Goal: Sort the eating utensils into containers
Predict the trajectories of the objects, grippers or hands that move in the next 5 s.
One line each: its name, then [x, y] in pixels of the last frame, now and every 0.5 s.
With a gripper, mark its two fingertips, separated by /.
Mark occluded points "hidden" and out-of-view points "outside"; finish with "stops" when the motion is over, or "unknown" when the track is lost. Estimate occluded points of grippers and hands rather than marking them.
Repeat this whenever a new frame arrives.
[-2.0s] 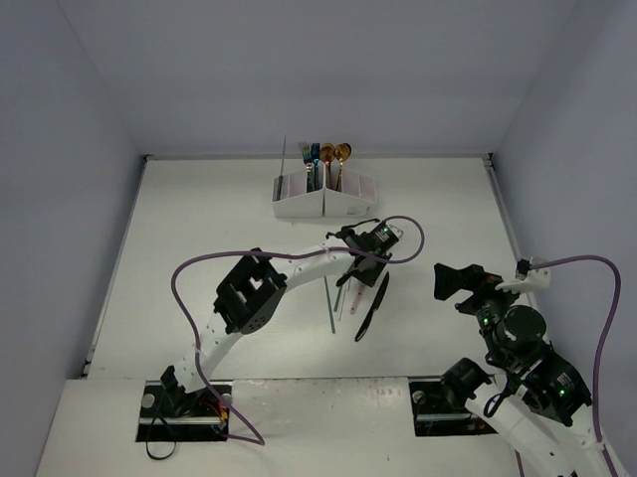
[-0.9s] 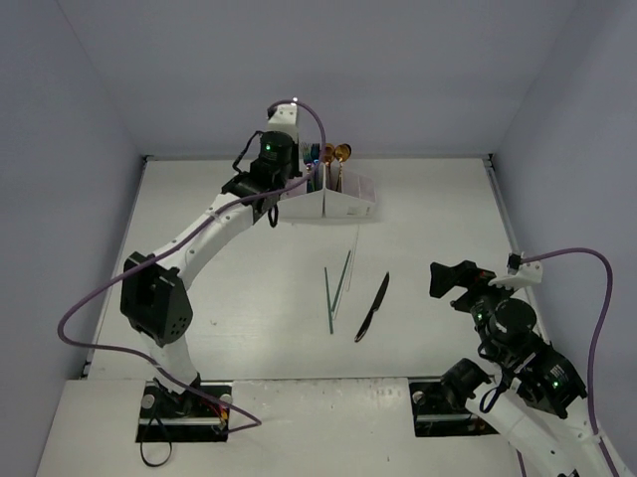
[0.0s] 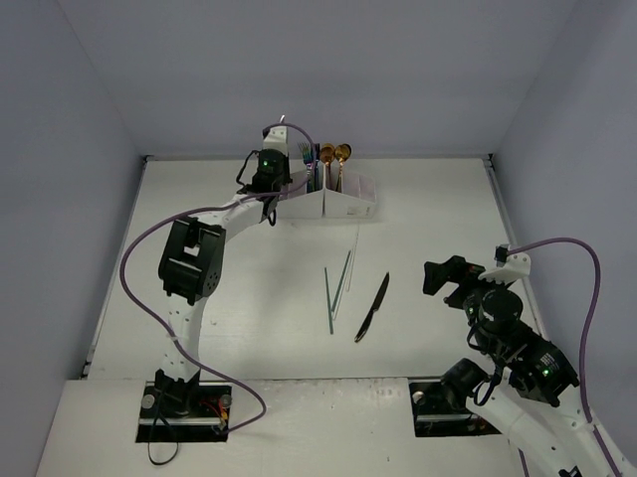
pink-handled silver knife: [282, 155] hidden [274, 170] stops
black knife: [372, 307] [372, 307] [372, 307] [372, 307] [372, 307] [372, 307] [367, 304] [368, 298] [372, 293] stops
robot's left gripper: [281, 164]/[282, 164] [276, 172]/[287, 172] [323, 187]/[342, 193] [365, 288]/[383, 301] [363, 311]/[377, 320] [369, 309]/[376, 314] [372, 309]/[374, 310] [359, 264]/[359, 264] [330, 219]/[333, 220] [363, 287]/[370, 292] [369, 296]/[375, 301]
robot's right gripper: [425, 261]/[461, 270] [426, 261]/[461, 270] [440, 255]/[475, 264] [468, 259]/[502, 267] [474, 263]/[507, 271] [474, 265]/[506, 273] [476, 265]/[508, 274] [477, 265]/[510, 274] [477, 261]/[511, 270] [472, 260]/[507, 269] [472, 260]/[506, 269]

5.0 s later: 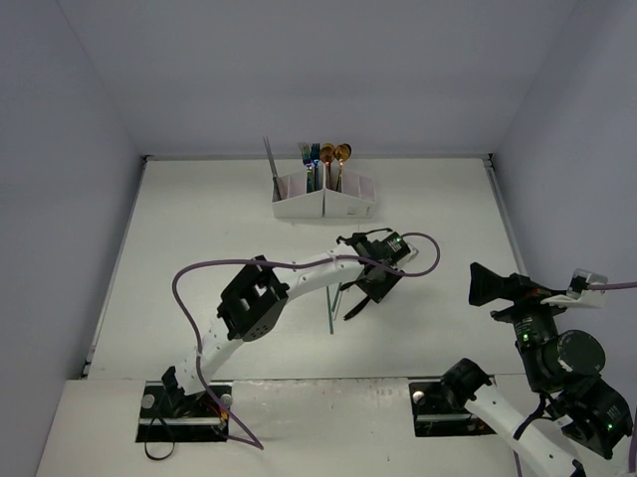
black knife: [372, 293] [372, 293] [370, 293] [359, 285] [336, 245] [309, 199] [274, 148] [276, 162] [275, 166] [275, 171] [275, 172]
robot's left gripper: [370, 295]/[376, 301] [366, 297]/[372, 303] [371, 298]/[372, 299] [359, 293]/[360, 295] [356, 266]/[358, 267] [307, 201]/[309, 201] [277, 151]/[279, 151] [278, 170]/[280, 170] [272, 181]/[282, 181] [246, 158]/[272, 158] [203, 219]/[233, 219]
robot's right gripper: [472, 260]/[506, 269] [471, 260]/[506, 269] [472, 260]/[506, 270] [472, 260]/[506, 270] [472, 260]/[506, 270] [469, 259]/[504, 269] [455, 259]/[491, 268] [448, 261]/[483, 269] [433, 256]/[471, 264] [385, 250]/[422, 254] [359, 248]/[381, 250]

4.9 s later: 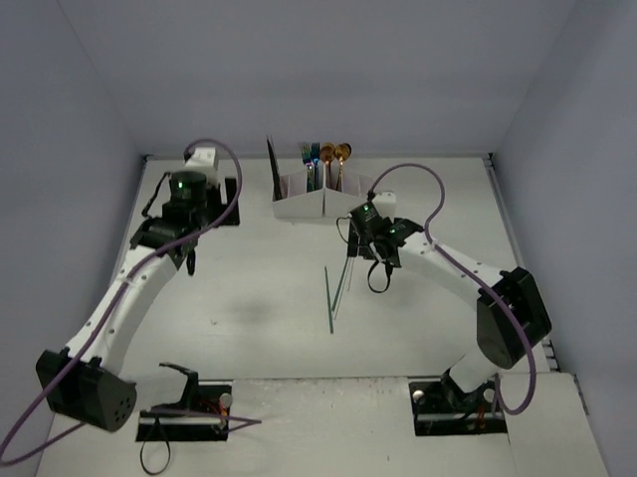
white chopstick: [353, 257] [353, 257] [353, 257] [364, 262] [374, 206] [378, 163] hidden hidden hidden hidden [376, 171]
robot's left gripper: [205, 208]/[235, 208] [200, 238]/[229, 238] stops
robot's right gripper: [361, 250]/[385, 252] [353, 236]/[363, 237] [357, 239]/[358, 240] [369, 240]/[369, 240] [390, 148]/[390, 148] [390, 131]/[390, 131] [374, 155]/[374, 155] [368, 163]/[370, 163] [370, 165]/[378, 166] [361, 196]/[379, 198] [354, 256]/[367, 258]

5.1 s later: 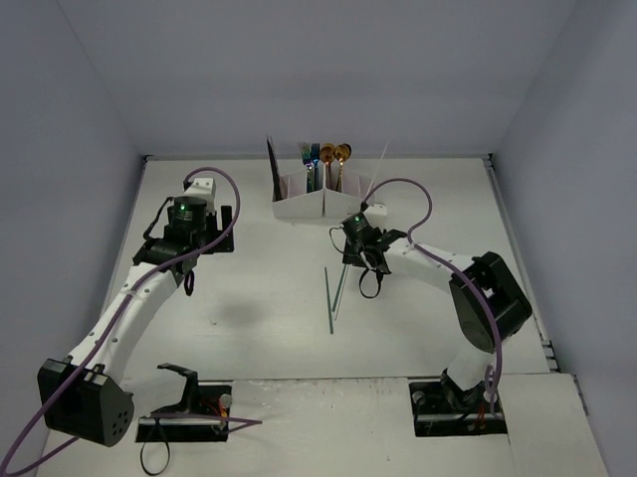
white chopstick: [344, 282] [344, 282] [344, 282] [346, 281] [358, 279] [385, 196] [384, 166] [377, 168] [374, 172] stops
robot's left gripper: [197, 237]/[226, 236] [197, 237]/[226, 236] [197, 237]/[226, 236] [197, 237]/[226, 237] [197, 237]/[226, 237] [197, 237]/[226, 237] [196, 237]/[226, 237] [190, 237]/[221, 236] [188, 237]/[220, 236] [183, 236]/[218, 234] [171, 234]/[210, 230]
robot's right gripper: [354, 258]/[366, 260] [352, 266]/[362, 267] [350, 266]/[360, 268] [351, 265]/[359, 266] [361, 264]/[361, 264] [376, 170]/[376, 170] [394, 122]/[394, 122] [383, 145]/[383, 145] [378, 161]/[380, 161] [370, 155]/[388, 159] [342, 248]/[365, 249]

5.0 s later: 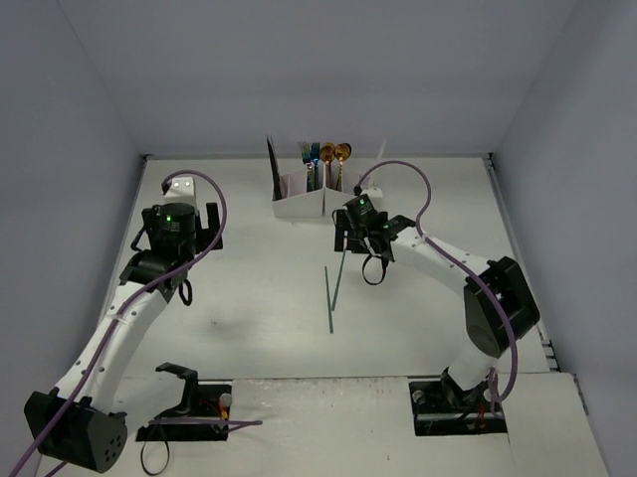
green chopstick: [338, 280] [338, 280] [343, 278] [349, 215] [367, 170] [371, 164] hidden hidden [370, 176] stops
robot's right gripper: [342, 246]/[365, 247] [335, 271]/[353, 272] [346, 272]/[346, 272] [351, 210]/[351, 210] [389, 132]/[389, 132] [372, 158]/[372, 158] [362, 179]/[372, 180] [334, 187]/[369, 187] [319, 270]/[352, 264] [319, 289]/[344, 285] [327, 285]/[327, 285]

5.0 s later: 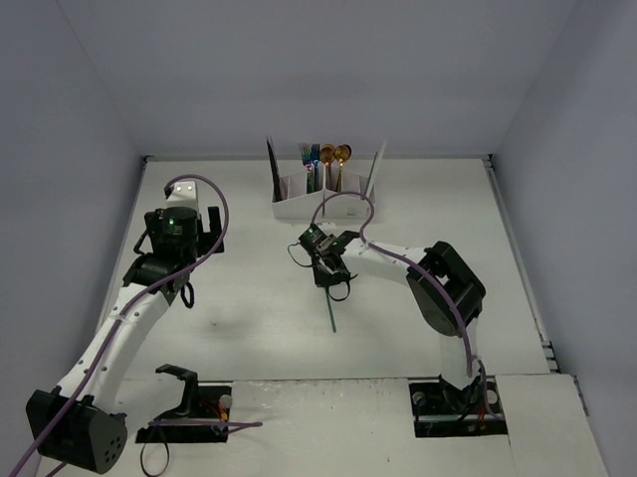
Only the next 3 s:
green chopstick: [328, 299] [332, 235] [362, 172] [371, 161] hidden [371, 176] [371, 176]
robot's right gripper: [326, 285]/[326, 285] [333, 213]/[333, 213] [383, 126]/[383, 126] [374, 154]/[374, 154] [364, 172]/[372, 173] [384, 143]/[420, 146] [455, 195]/[498, 204]

